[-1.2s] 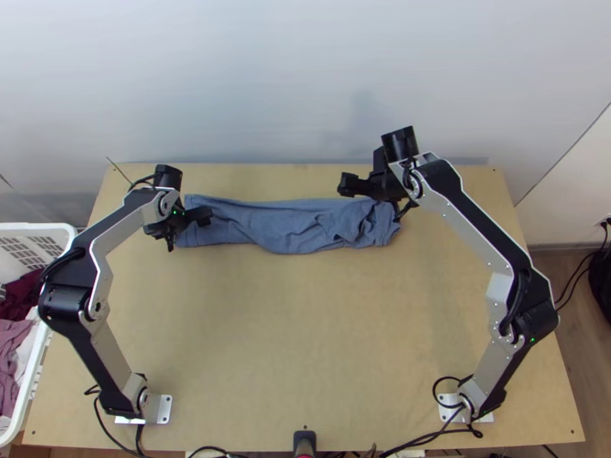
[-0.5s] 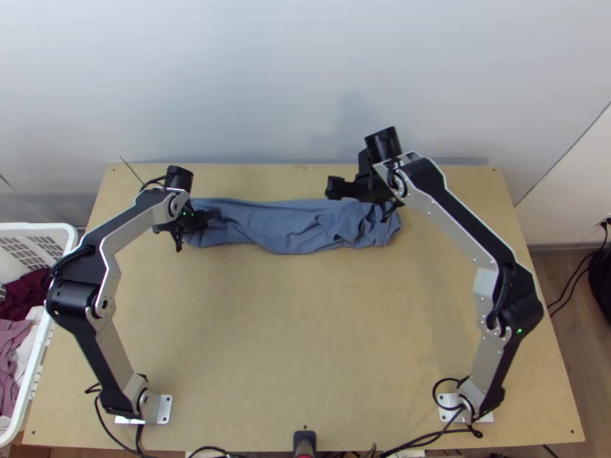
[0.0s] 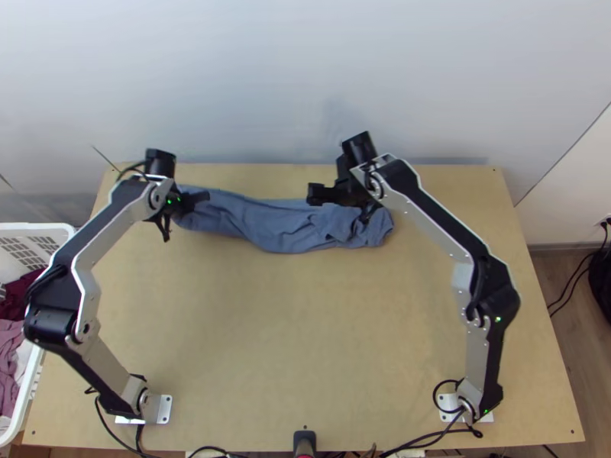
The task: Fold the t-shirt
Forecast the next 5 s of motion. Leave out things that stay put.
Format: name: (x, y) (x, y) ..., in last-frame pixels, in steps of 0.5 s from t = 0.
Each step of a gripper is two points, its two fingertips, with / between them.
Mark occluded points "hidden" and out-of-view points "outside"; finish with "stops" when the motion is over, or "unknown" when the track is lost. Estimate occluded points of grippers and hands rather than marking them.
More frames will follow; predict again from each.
blue t-shirt: (285, 221) (275, 216) (267, 212) (258, 211) (252, 211) (274, 215) (295, 219) (299, 221) stops
robot's left gripper: (186, 208)/(186, 208) (176, 188)/(177, 188) (176, 178)/(177, 178) (163, 178)/(163, 178) (159, 173)/(159, 172) (240, 175)/(241, 175) (313, 201)/(314, 201) (322, 209)/(341, 213) (276, 159)/(309, 157) (165, 160)/(199, 148) (125, 189)/(158, 173)
robot's right gripper: (303, 200)/(333, 201) (278, 215)/(307, 215) (281, 228)/(309, 228) (299, 188)/(328, 193) (334, 172)/(365, 180) (351, 172)/(381, 181) (362, 174)/(392, 185) (367, 178)/(397, 189) (347, 181)/(377, 188) (290, 204)/(320, 201) (279, 228)/(308, 218)

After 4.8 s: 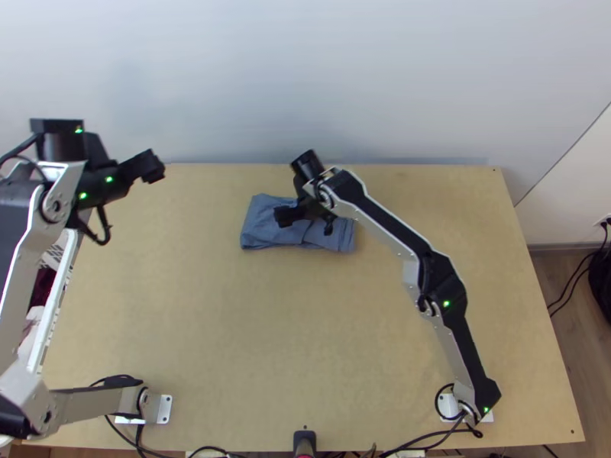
blue t-shirt: (299, 221) (302, 222) (325, 220) (390, 214) (481, 217) (487, 218) stops
robot's left gripper: (134, 180)/(167, 164) (116, 199)/(149, 181) (112, 203)/(145, 184) (109, 202)/(142, 183) (105, 205)/(138, 186) (86, 230)/(120, 211) (70, 259)/(105, 242) (77, 291)/(113, 276) (82, 287)/(118, 274) (106, 286)/(141, 280) (113, 286)/(148, 281)
robot's right gripper: (280, 219)/(310, 211) (285, 233)/(313, 223) (314, 231)/(343, 224) (381, 221)/(411, 222) (464, 217)/(495, 228) (478, 196)/(508, 209) (436, 180)/(472, 183) (414, 237)/(452, 232) (435, 272)/(475, 269) (454, 276)/(496, 279) (461, 276)/(502, 282)

